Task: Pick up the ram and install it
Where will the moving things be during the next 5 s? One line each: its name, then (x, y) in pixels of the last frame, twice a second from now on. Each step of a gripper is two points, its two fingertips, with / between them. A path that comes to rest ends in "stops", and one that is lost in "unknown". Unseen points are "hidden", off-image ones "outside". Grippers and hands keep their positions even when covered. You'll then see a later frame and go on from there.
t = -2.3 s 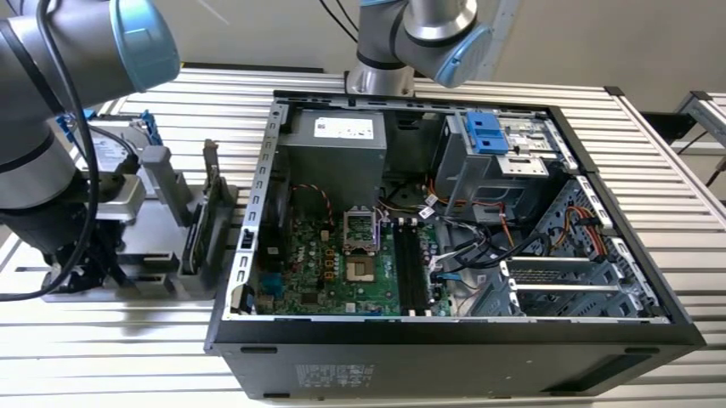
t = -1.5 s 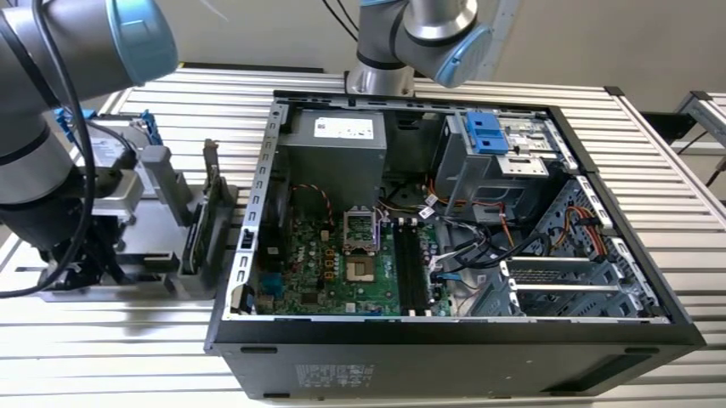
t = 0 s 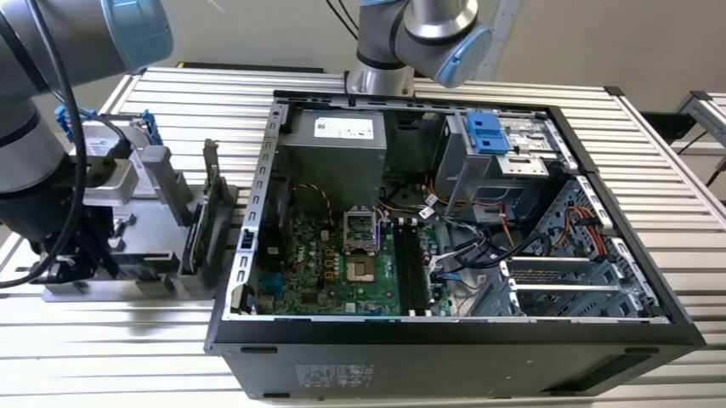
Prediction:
RAM stick: (92, 277) (90, 275) (89, 273) (87, 272) (86, 271) (85, 269) (83, 267) (82, 266) (81, 264) stops
gripper: (105, 277)/(105, 277) (103, 276)/(103, 276) (102, 275)/(102, 275) (101, 273)/(101, 273) (100, 272)/(100, 272) (99, 271)/(99, 271) (97, 269)/(97, 269) (96, 268)/(96, 268) stops

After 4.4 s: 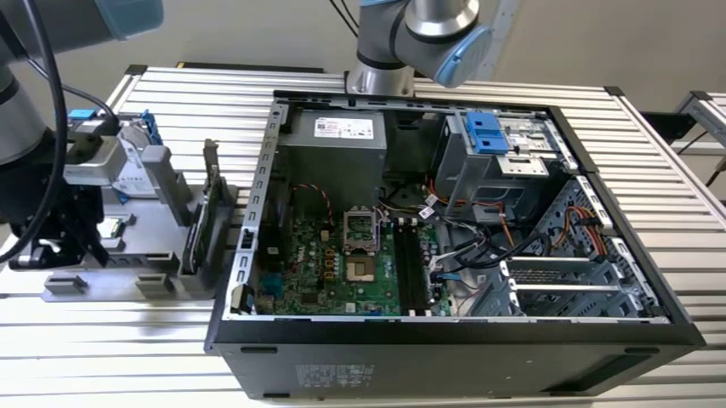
RAM stick: (79, 263) (78, 261) (77, 259) (75, 257) (74, 255) (72, 254) (71, 252) (69, 250) (67, 248) stops
gripper: (94, 265)/(94, 265) (93, 264)/(93, 264) (91, 262)/(91, 262) (89, 261)/(89, 261) (88, 259)/(88, 259) (86, 257)/(86, 257) (84, 255)/(84, 255) (83, 253)/(83, 253) (81, 251)/(81, 251) stops

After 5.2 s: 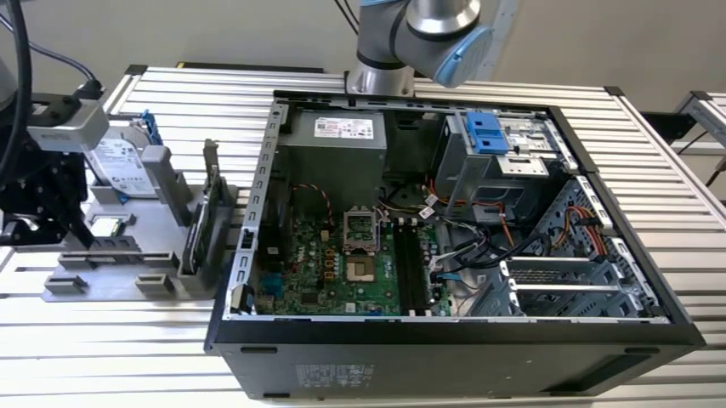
RAM stick: (64, 244) (61, 242) (59, 240) (58, 238) (56, 236) (55, 235) (53, 233) (52, 232) (50, 230) stops
gripper: (77, 247)/(77, 247) (75, 245)/(75, 245) (74, 243)/(74, 243) (72, 241)/(72, 241) (71, 239)/(71, 239) (69, 237)/(69, 237) (67, 235)/(67, 235) (66, 234)/(66, 234) (64, 232)/(64, 232) stops

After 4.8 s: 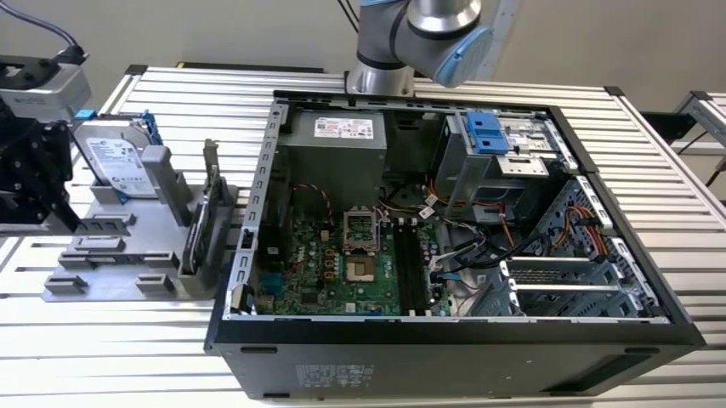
RAM stick: (48, 227) (46, 225) (44, 223) (41, 220) (38, 217) (36, 214) (33, 211) (31, 208) (29, 206) (27, 204) (25, 202)
gripper: (62, 230)/(62, 230) (61, 228)/(61, 228) (58, 225)/(58, 225) (56, 223)/(56, 223) (53, 219)/(53, 219) (50, 216)/(50, 216) (47, 212)/(47, 212) (44, 209)/(44, 209) (42, 207)/(42, 207) (40, 205)/(40, 205) (38, 203)/(38, 203)

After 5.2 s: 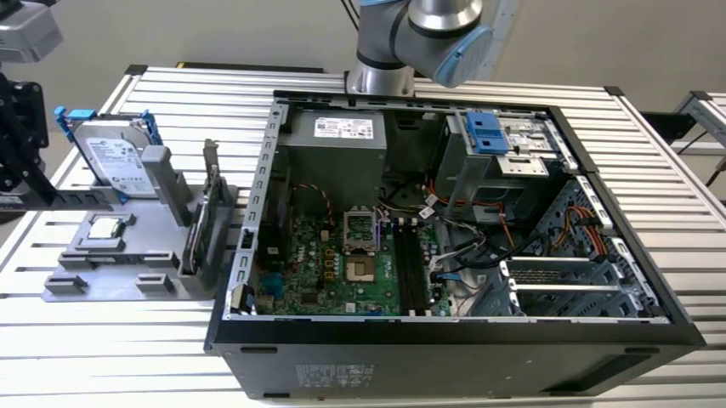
RAM stick: (24, 201) (22, 198) (20, 196) (16, 193) (14, 190) (11, 188) (8, 185) (6, 182) stops
gripper: (38, 202)/(38, 202) (36, 200)/(36, 200) (34, 197)/(34, 197) (31, 195)/(31, 195) (29, 192)/(29, 192) (26, 189)/(26, 189) (24, 186)/(24, 186) (21, 183)/(21, 183) stops

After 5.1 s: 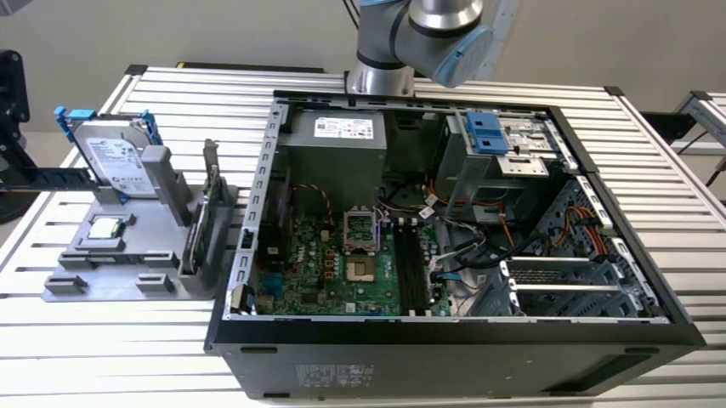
RAM stick: (3, 179) (10, 179) (18, 179) (27, 179) (33, 179) (40, 178) (46, 178) (52, 178) (55, 178) (59, 178) (63, 178)
gripper: (19, 180)/(19, 180) (25, 181)/(25, 181) (35, 181)/(35, 181) (45, 181)/(45, 181) (55, 181)/(55, 181) (64, 181)/(64, 181) (67, 180)/(67, 180) (71, 179)/(71, 179) (80, 179)/(80, 179) stops

